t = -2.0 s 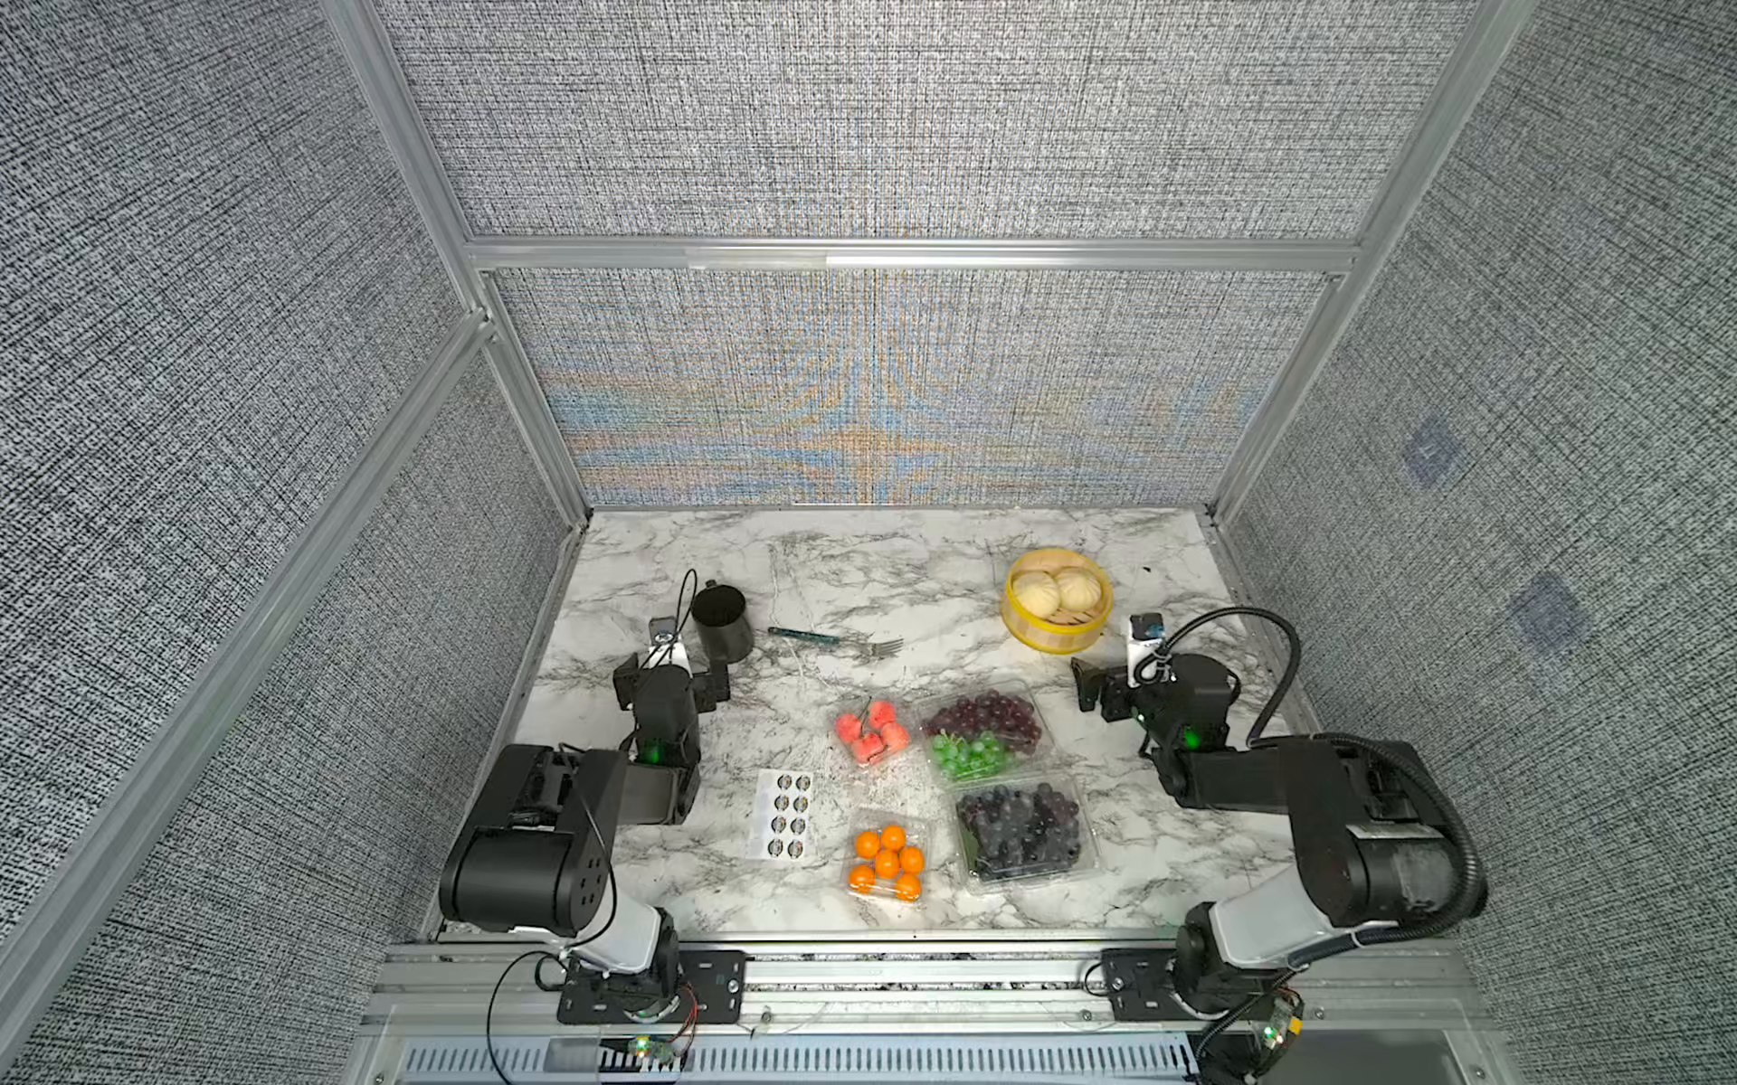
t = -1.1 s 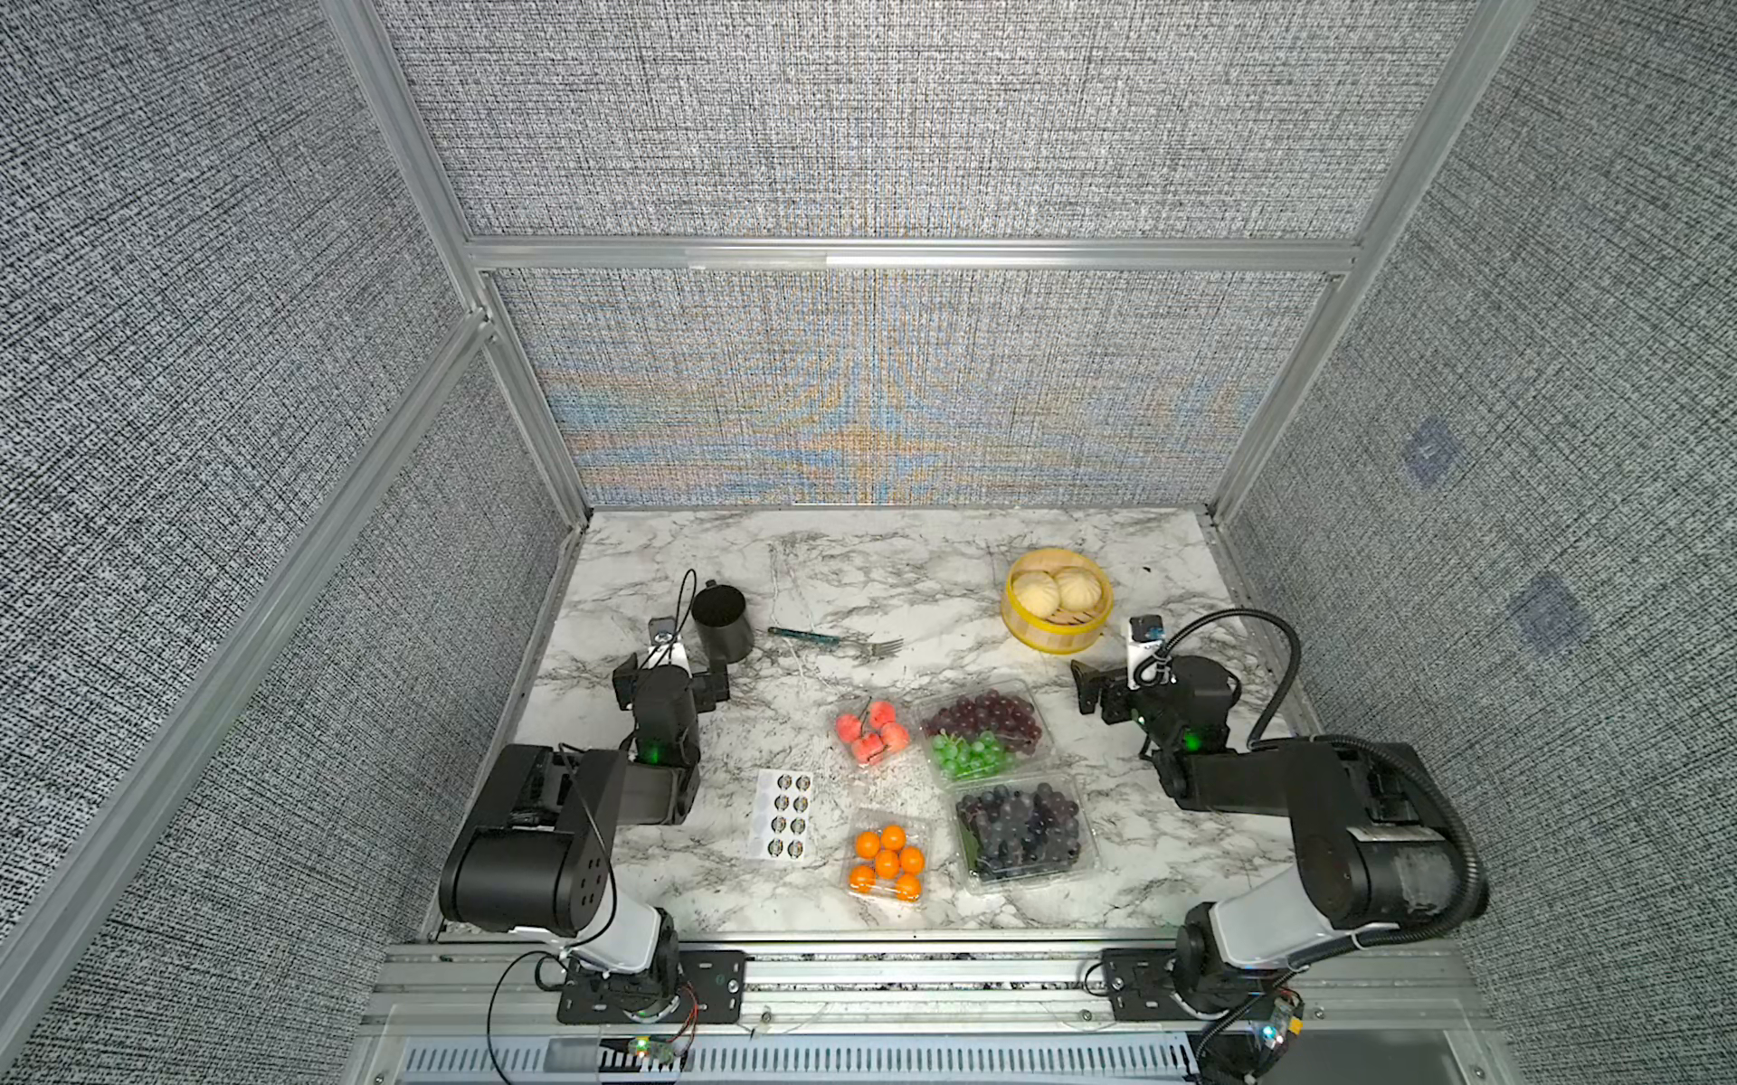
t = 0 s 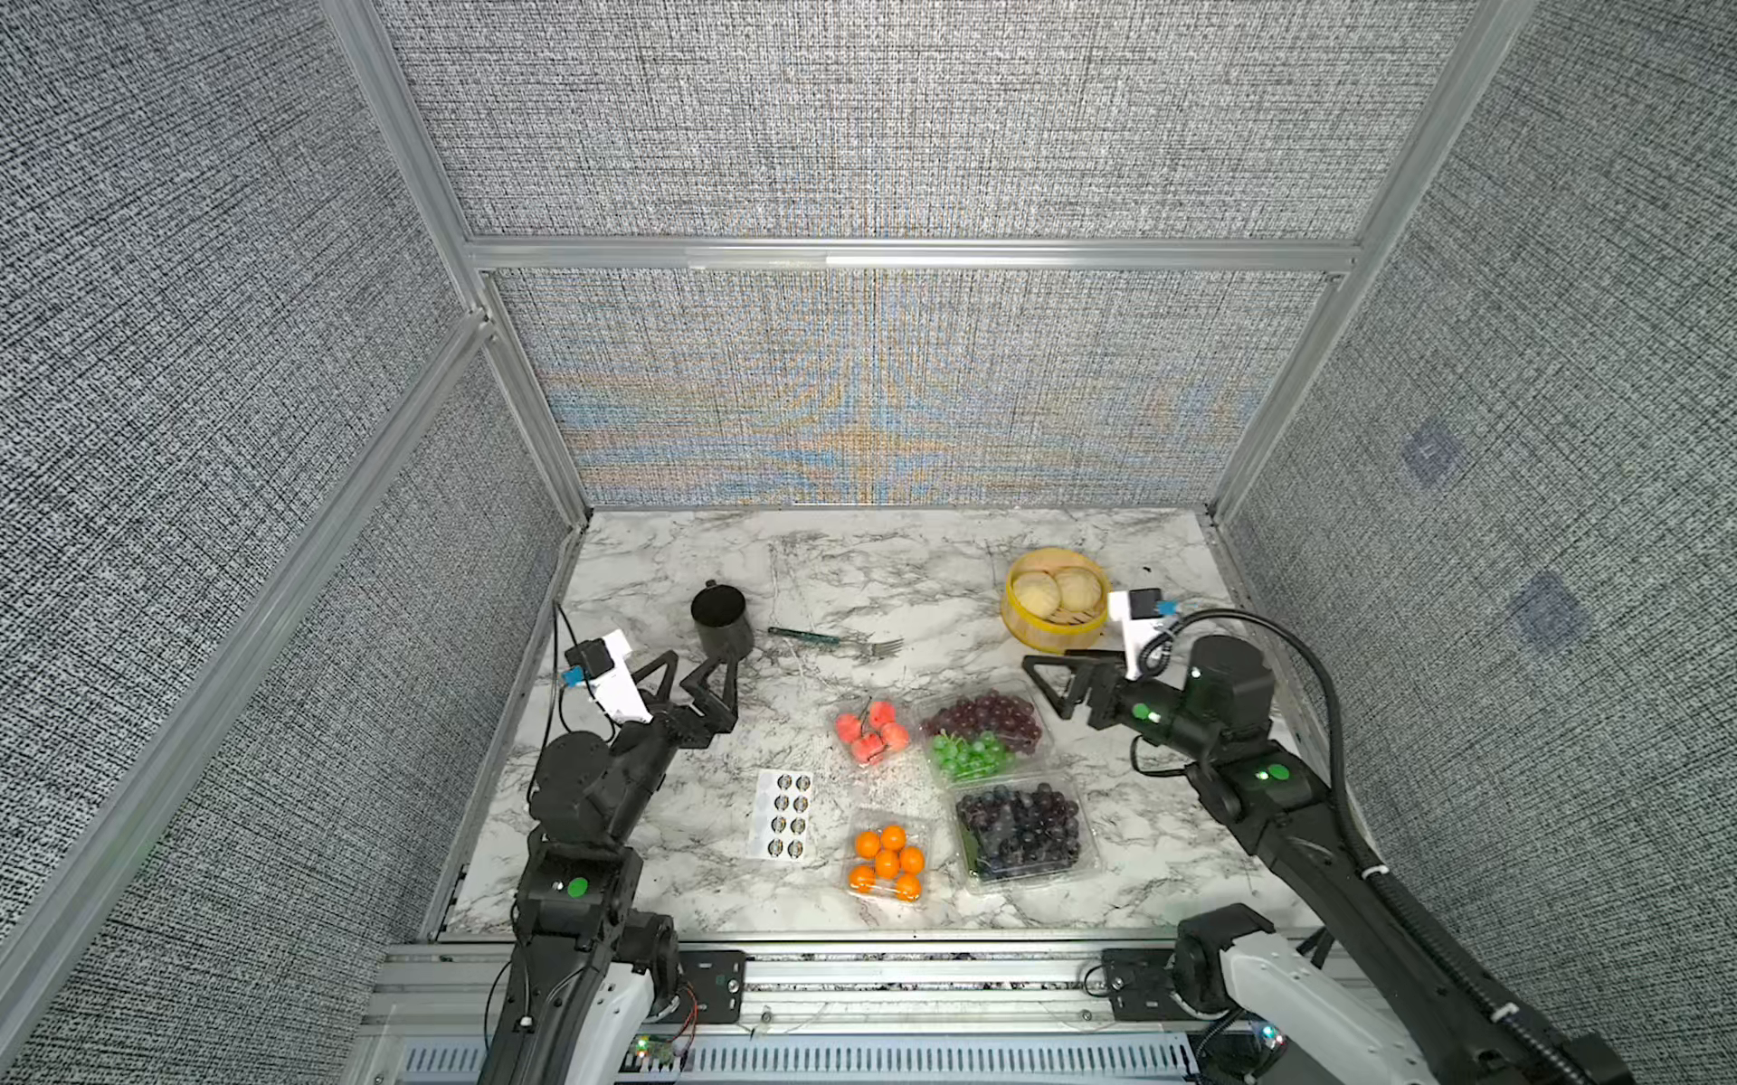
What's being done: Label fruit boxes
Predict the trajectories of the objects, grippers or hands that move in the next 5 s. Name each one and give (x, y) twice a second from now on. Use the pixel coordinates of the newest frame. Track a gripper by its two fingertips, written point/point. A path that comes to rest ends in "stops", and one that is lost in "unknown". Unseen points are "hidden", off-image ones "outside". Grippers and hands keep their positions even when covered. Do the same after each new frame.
robot's left gripper: (677, 654)/(734, 647) (723, 773)/(786, 760) (747, 806)/(816, 808) (740, 820)/(810, 825) (758, 807)/(814, 803) (719, 836)/(782, 827) (763, 819)/(770, 818) (775, 817)/(783, 816) (762, 806)/(814, 802) (719, 861)/(793, 858) (738, 869)/(801, 865)
robot's right gripper: (1023, 662)/(1061, 656) (973, 701)/(1010, 679) (974, 712)/(1007, 687) (973, 713)/(1007, 687) (978, 718)/(1010, 691) (978, 722)/(1011, 694) (983, 725)/(1013, 695) (978, 726)/(1009, 698) (965, 731)/(994, 703) stops

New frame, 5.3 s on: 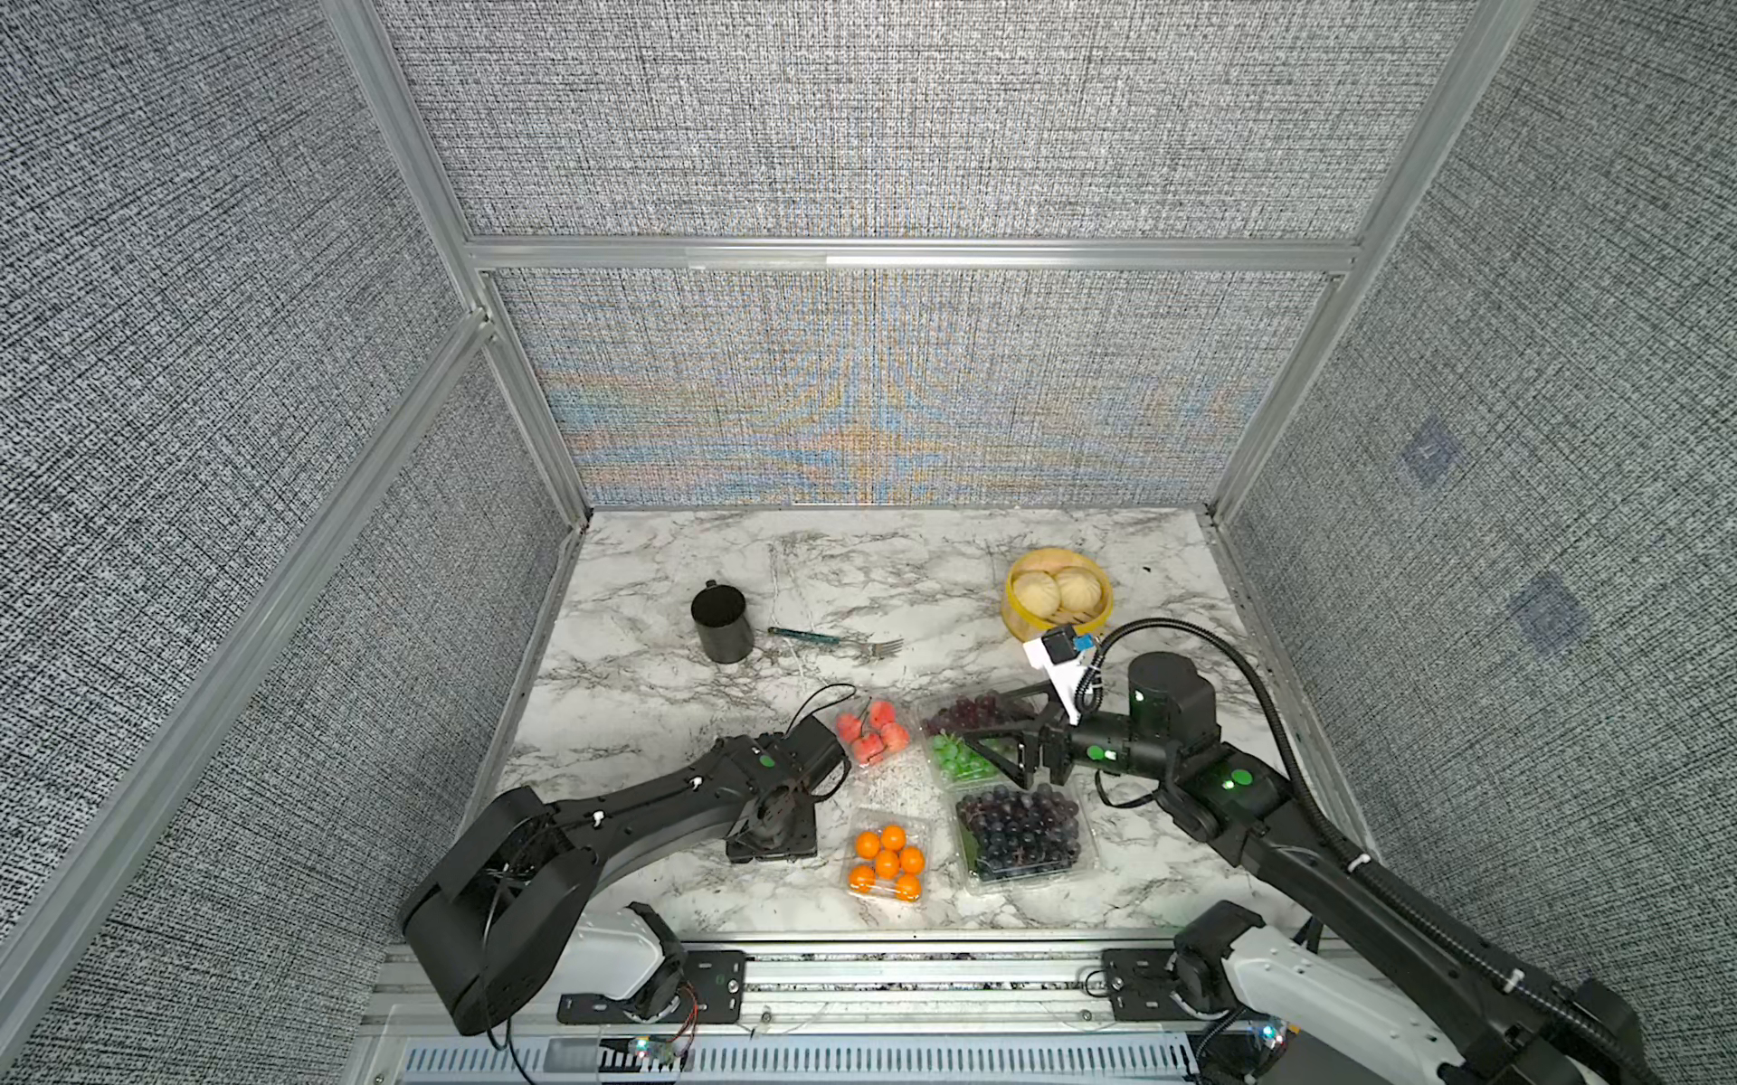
white sticker sheet with round labels: (771, 819) (768, 814) (800, 748) (825, 707) (842, 692) (903, 672) (950, 690) (952, 697) stops
robot's left gripper: (753, 860)/(795, 857) (764, 841)/(789, 840) (782, 773)/(805, 773) (836, 727)/(855, 734) (843, 722)/(862, 731) (842, 668)/(898, 711) (923, 637)/(947, 702) (942, 661)/(945, 680) (942, 670)/(942, 672) stops
robot's right gripper: (966, 738)/(994, 703) (958, 745)/(987, 711) (922, 757)/(946, 727) (850, 707)/(861, 689) (842, 693)/(842, 692) (927, 645)/(927, 645) (977, 681)/(976, 680) (973, 679)/(972, 678) (971, 676)/(971, 676) stops

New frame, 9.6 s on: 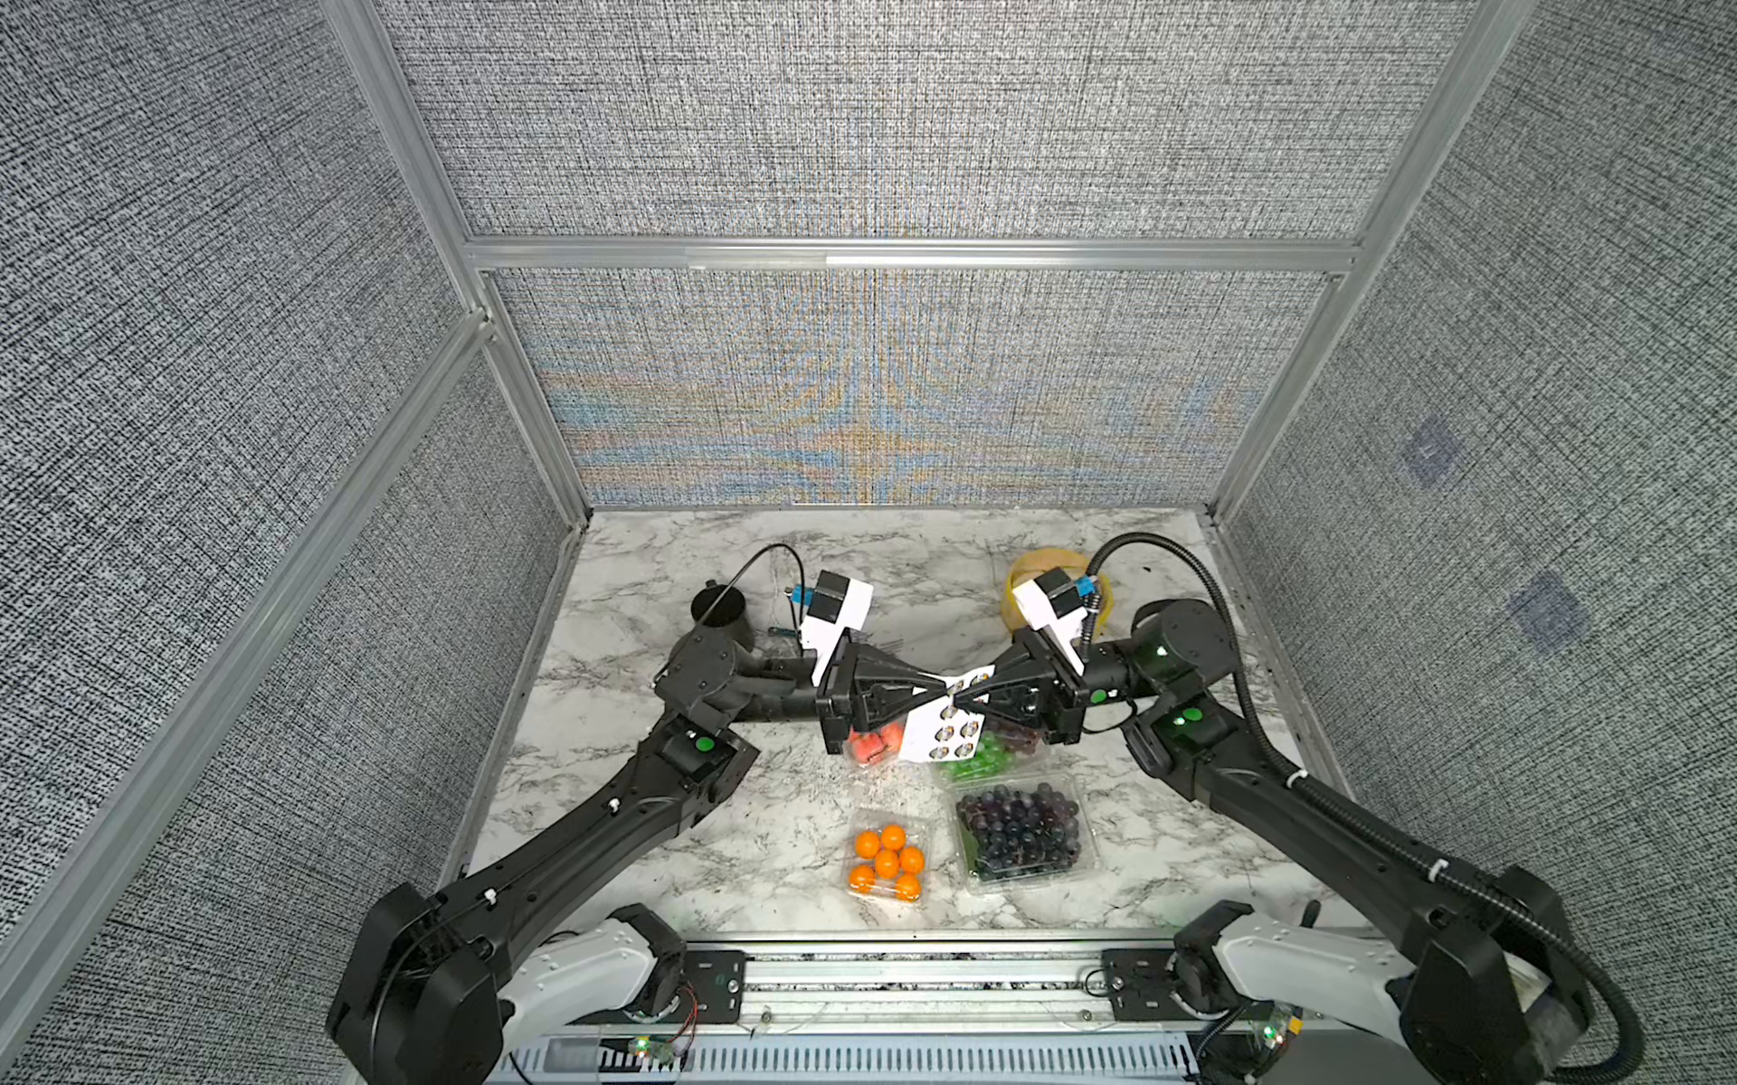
robot's left gripper: (944, 685)/(944, 686) (941, 687)/(941, 689) (940, 686)/(940, 688) (940, 687)/(940, 688) (942, 689)/(941, 691) (941, 695)/(941, 697) (940, 695)/(940, 697) (935, 697)/(935, 699) (932, 701)/(932, 706) (931, 688)/(929, 732) (932, 692)/(931, 705)

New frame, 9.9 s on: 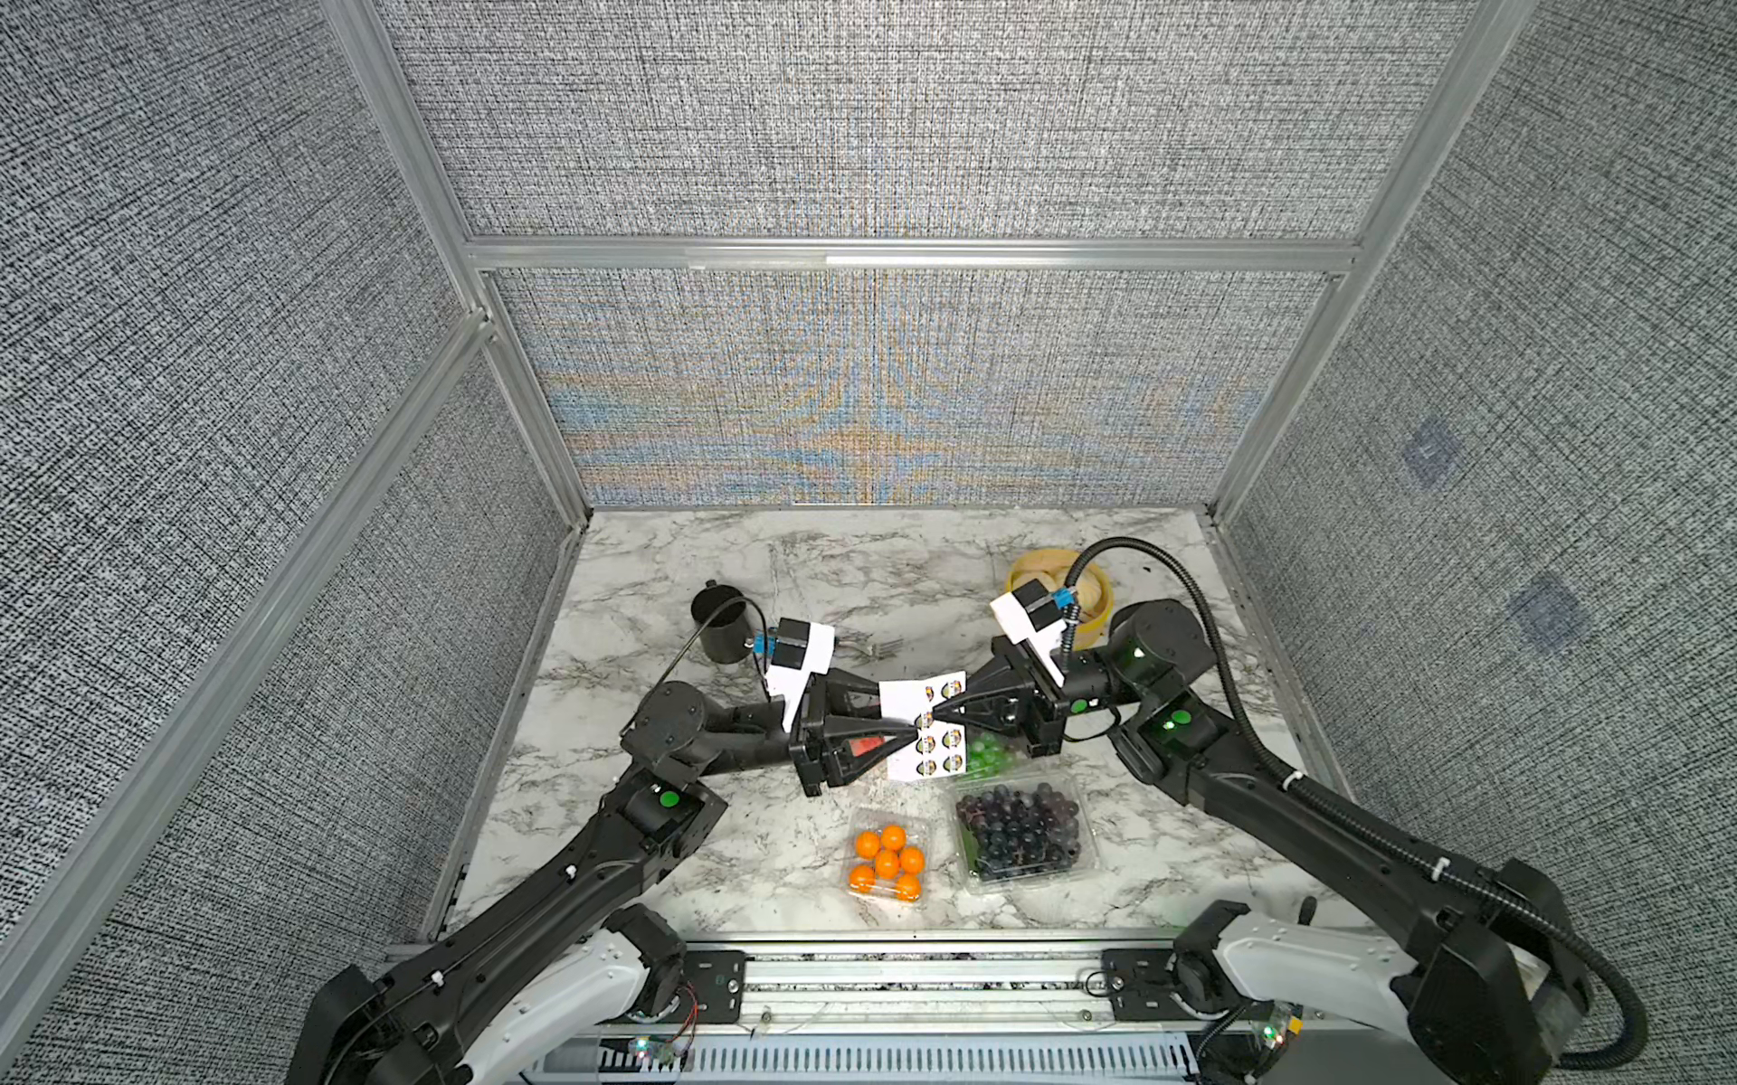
white sticker sheet with round labels: (923, 727) (917, 719) (890, 678) (887, 670) (887, 670) (886, 670) (885, 670) (885, 670) (878, 668) (844, 685) (822, 723)
robot's left gripper: (912, 698)/(915, 730) (920, 712)/(920, 714) (894, 673)/(895, 674) (893, 663)/(895, 665) (893, 663)/(895, 665) (892, 664)/(894, 666) (891, 663)/(892, 666) (888, 664)/(890, 666) (885, 663)/(886, 664) (858, 667)/(859, 668) (827, 720)/(829, 720)
robot's right gripper: (933, 710)/(933, 709) (928, 703)/(928, 702) (942, 700)/(952, 651) (887, 658)/(905, 635) (884, 648)/(890, 642) (907, 646)/(908, 645) (882, 652)/(895, 638) (886, 639)/(887, 638) (914, 644)/(915, 644) (963, 637)/(964, 636) (983, 684)/(984, 684)

